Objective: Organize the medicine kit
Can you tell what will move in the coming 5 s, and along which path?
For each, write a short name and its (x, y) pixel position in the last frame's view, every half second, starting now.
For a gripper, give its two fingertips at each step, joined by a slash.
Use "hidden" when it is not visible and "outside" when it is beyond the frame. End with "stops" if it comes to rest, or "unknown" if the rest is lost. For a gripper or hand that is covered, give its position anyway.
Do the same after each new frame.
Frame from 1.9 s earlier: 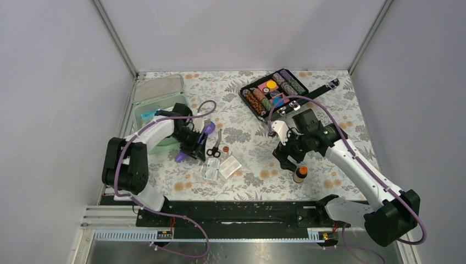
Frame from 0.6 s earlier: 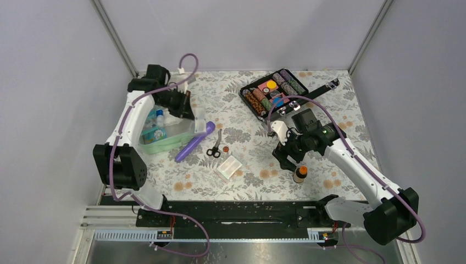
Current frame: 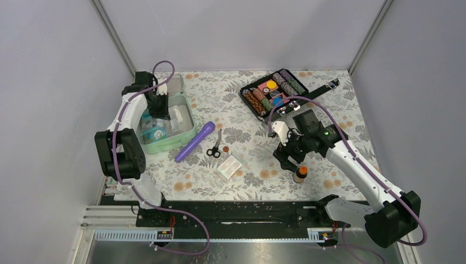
white gauze packet: (229, 167) (229, 167) (229, 167) (229, 167) (229, 167) (229, 164) (207, 140) (167, 114) (157, 126) (152, 133) (153, 134)
robot's left gripper: (169, 118)/(169, 118) (165, 128)/(165, 128) (158, 130)/(165, 130) (186, 115)/(197, 118) (228, 155)/(235, 164) (233, 157)/(236, 161) (225, 138)/(226, 138) (159, 108)/(160, 108) (147, 123)/(148, 123) (144, 132)/(148, 131) (177, 109)/(186, 110)
robot's right gripper: (282, 167)/(289, 152) (282, 168)/(289, 152) (282, 168)/(289, 152) (280, 165)/(287, 150) (282, 167)/(290, 152) (286, 173)/(294, 157) (285, 170)/(292, 155) (279, 158)/(287, 143) stops

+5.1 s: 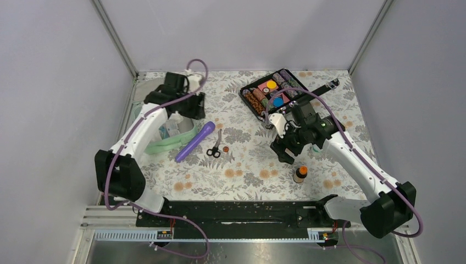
brown bottle with orange cap: (300, 174) (300, 174) (300, 174) (300, 174) (300, 175) (299, 174) (294, 168) (280, 151) (267, 140) (254, 132) (242, 123)
robot's left gripper: (194, 113)/(203, 115) (211, 124)/(226, 130) (217, 129)/(230, 134) (213, 125)/(227, 132) (213, 125)/(227, 131) (214, 124)/(227, 130) (214, 123)/(228, 129) (217, 123)/(229, 131) (239, 107)/(244, 121) (243, 116)/(246, 125) (245, 119)/(246, 124)
robot's right gripper: (280, 160)/(287, 145) (297, 165)/(307, 148) (305, 174)/(314, 157) (303, 180)/(311, 164) (301, 176)/(306, 166) (302, 176)/(305, 171) (299, 174)/(303, 168) (291, 163)/(294, 159) (262, 130)/(265, 127) (250, 118)/(253, 116) (248, 119)/(251, 117)

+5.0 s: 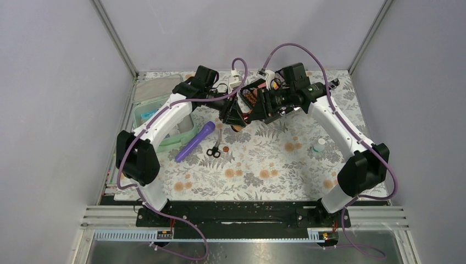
brown bottle with orange cap: (241, 123) (224, 112) (205, 102) (184, 107) (180, 112) (182, 114) (184, 115) (186, 115) stops
robot's left gripper: (245, 119)/(246, 124) (241, 117)/(242, 121) (191, 100)/(199, 99) (173, 106)/(181, 103) (175, 113)/(183, 111) (178, 114)/(186, 112) (177, 114)/(188, 111) (177, 108)/(189, 106) (187, 125)/(187, 124) (187, 119)/(187, 119) (181, 117)/(190, 115)
robot's right gripper: (248, 119)/(250, 117) (243, 118)/(252, 113) (253, 124)/(264, 116) (257, 130)/(269, 120) (257, 130)/(269, 120) (258, 130)/(270, 121) (258, 131)/(270, 122) (258, 131)/(270, 122) (258, 132)/(270, 123) (258, 134)/(271, 125) (276, 138)/(291, 127)

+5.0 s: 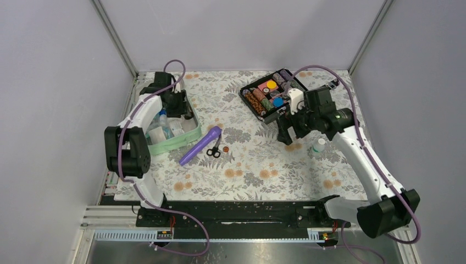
white bottle with green label: (317, 147) (317, 147) (317, 147) (316, 148) (301, 143) (268, 125) (240, 111) (217, 115) (195, 119) (188, 123) (188, 124)
robot's left gripper: (181, 116)/(190, 115) (187, 86)/(204, 85) (195, 103)/(210, 100) (195, 101)/(209, 99) (208, 99)/(222, 106) (237, 101)/(240, 118) (244, 108)/(245, 118) (241, 108)/(243, 116) (190, 109)/(198, 106) (183, 127)/(191, 122) (186, 128)/(193, 123)
robot's right gripper: (278, 139)/(294, 127) (321, 144)/(339, 141) (314, 146)/(328, 139) (316, 144)/(322, 140) (304, 142)/(308, 139) (264, 120)/(266, 115) (246, 107)/(247, 103) (244, 109)/(249, 99) (259, 128)/(269, 116) (261, 130)/(271, 118) (261, 131)/(271, 120)

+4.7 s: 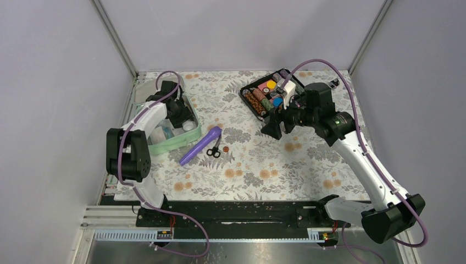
small clear sachet: (176, 128) (176, 128) (176, 128) (176, 128) hidden hidden (176, 128) hidden hidden hidden (179, 141)
white gauze packet: (157, 136) (157, 135) (157, 135) (157, 135) hidden hidden hidden (156, 137) (156, 145) (162, 153) (162, 155)
brown bottle with orange cap: (186, 110) (186, 110) (186, 110) (186, 110) hidden hidden hidden (184, 110) (182, 113) (178, 119) hidden
mint green medicine case: (166, 115) (166, 115) (166, 115) (166, 115) (166, 115) (166, 115) (166, 115) (165, 117) (162, 123) (160, 131) (159, 132)
robot's left gripper: (185, 125)/(192, 120) (187, 128)/(194, 123) (184, 129)/(195, 122) (184, 113)/(197, 111) (201, 134)/(209, 143) (208, 126)/(218, 135) (183, 118)/(193, 126) (170, 139)/(172, 141) (173, 151)/(174, 152) (176, 152)/(181, 153) (204, 132)/(211, 137)
robot's right gripper: (261, 130)/(271, 118) (262, 133)/(271, 121) (262, 133)/(271, 121) (262, 133)/(271, 121) (261, 136)/(271, 125) (262, 139)/(271, 127) (262, 139)/(272, 127) (262, 139)/(271, 128) (260, 137)/(270, 126) (256, 137)/(265, 128) (255, 137)/(264, 128)

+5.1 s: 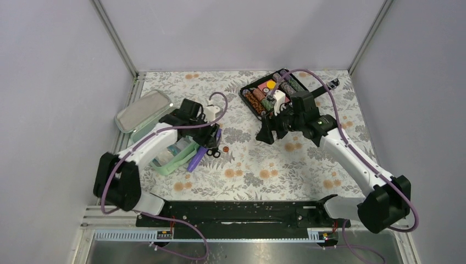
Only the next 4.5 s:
black-handled scissors: (216, 146) (216, 146) (218, 148) (226, 150) (231, 154) (232, 159) (233, 162) stops
tiny red round tin: (226, 150) (226, 150) (226, 150) (232, 152) (240, 157) (245, 161) (248, 163) stops
robot's left gripper: (210, 140)/(216, 145) (213, 146)/(219, 151) (216, 150)/(218, 152) (220, 155)/(220, 155) (238, 161)/(239, 161) (222, 155)/(228, 155) (219, 161)/(227, 160) (231, 164)/(237, 163) (215, 162)/(221, 160) (212, 160)/(218, 158)
robot's right gripper: (256, 138)/(266, 129) (260, 142)/(270, 132) (260, 142)/(270, 132) (258, 149)/(268, 141) (252, 154)/(263, 151) (245, 151)/(258, 148) (244, 153)/(255, 152) (241, 152)/(251, 153) (234, 150)/(244, 150) (236, 153)/(238, 153)

